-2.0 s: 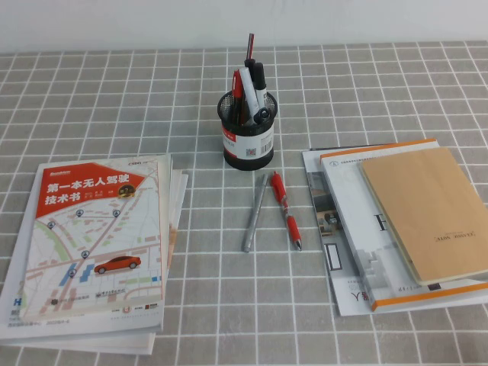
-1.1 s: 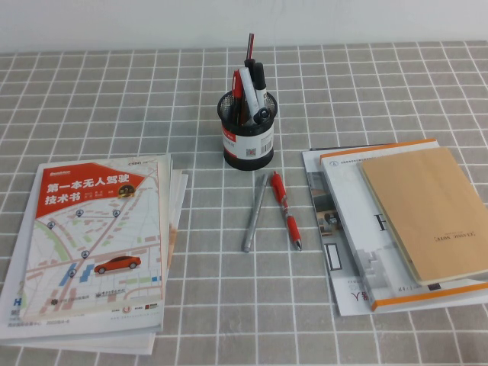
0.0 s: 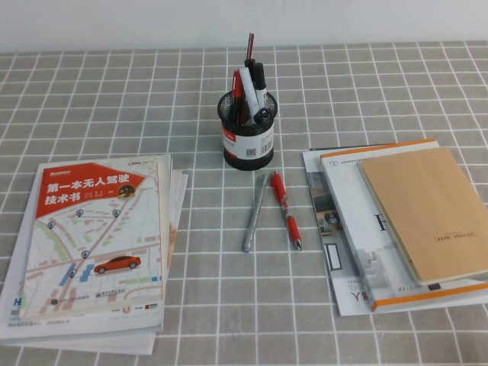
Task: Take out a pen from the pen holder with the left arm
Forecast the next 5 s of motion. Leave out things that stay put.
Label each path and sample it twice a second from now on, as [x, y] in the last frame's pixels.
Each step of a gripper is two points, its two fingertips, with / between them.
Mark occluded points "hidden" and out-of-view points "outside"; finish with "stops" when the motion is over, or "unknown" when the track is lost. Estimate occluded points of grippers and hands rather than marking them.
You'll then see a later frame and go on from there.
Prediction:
white marker with black cap: [253, 130] [253, 130] [253, 130] [253, 130] [253, 130] [253, 129] [251, 120] [235, 131] [215, 146] [205, 161] [237, 155]
black robot gripper: outside outside [160, 115]/[164, 134] [243, 111]/[273, 144] [247, 104]/[274, 130] [250, 102]/[274, 123] [255, 98]/[269, 108] [232, 105]/[245, 112] [202, 113]/[217, 121] [189, 124]/[206, 132] [229, 122]/[245, 129]

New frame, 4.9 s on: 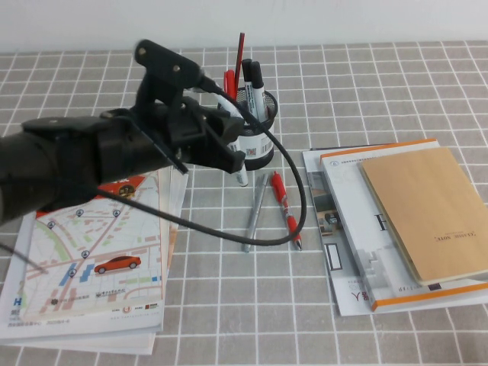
white marker with black cap: [236, 153] [242, 164] [240, 168] [217, 230] [180, 237] stops
black robot gripper: [227, 118]/[242, 125] [237, 139]/[253, 146] [230, 133]/[264, 153] [220, 99]/[252, 117] [186, 58]/[203, 65] [129, 187]/[138, 194] [115, 248]/[125, 256] [54, 294]/[66, 301] outside [2, 333]/[8, 341] [4, 335]/[10, 342]

